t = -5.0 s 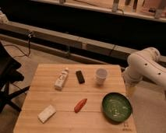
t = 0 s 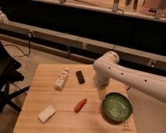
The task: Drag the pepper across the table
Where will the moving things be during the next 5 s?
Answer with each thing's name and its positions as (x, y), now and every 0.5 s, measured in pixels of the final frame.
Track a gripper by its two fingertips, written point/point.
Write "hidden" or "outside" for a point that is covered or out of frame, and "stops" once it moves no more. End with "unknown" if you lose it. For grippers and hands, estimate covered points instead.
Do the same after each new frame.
robot's right gripper: (102, 99)/(95, 82) (98, 100)/(91, 83) (96, 101)/(89, 85) (94, 102)/(87, 86) (92, 103)/(85, 87) (92, 104)/(84, 89) (91, 105)/(84, 90) (91, 106)/(84, 91) (91, 107)/(84, 91) stops

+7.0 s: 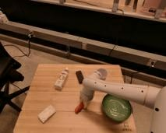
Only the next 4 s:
red pepper: (81, 106) (81, 106) (81, 106) (82, 104) (84, 102) (86, 100) (88, 99) (91, 99) (93, 98)
robot's right gripper: (85, 107)/(81, 101) (84, 105)/(82, 103) (84, 105)/(82, 103) (85, 103)/(83, 100) (87, 101)/(85, 98) (89, 99)/(87, 97) (91, 99)/(90, 96) (94, 98)/(93, 95) (97, 97)/(95, 95)

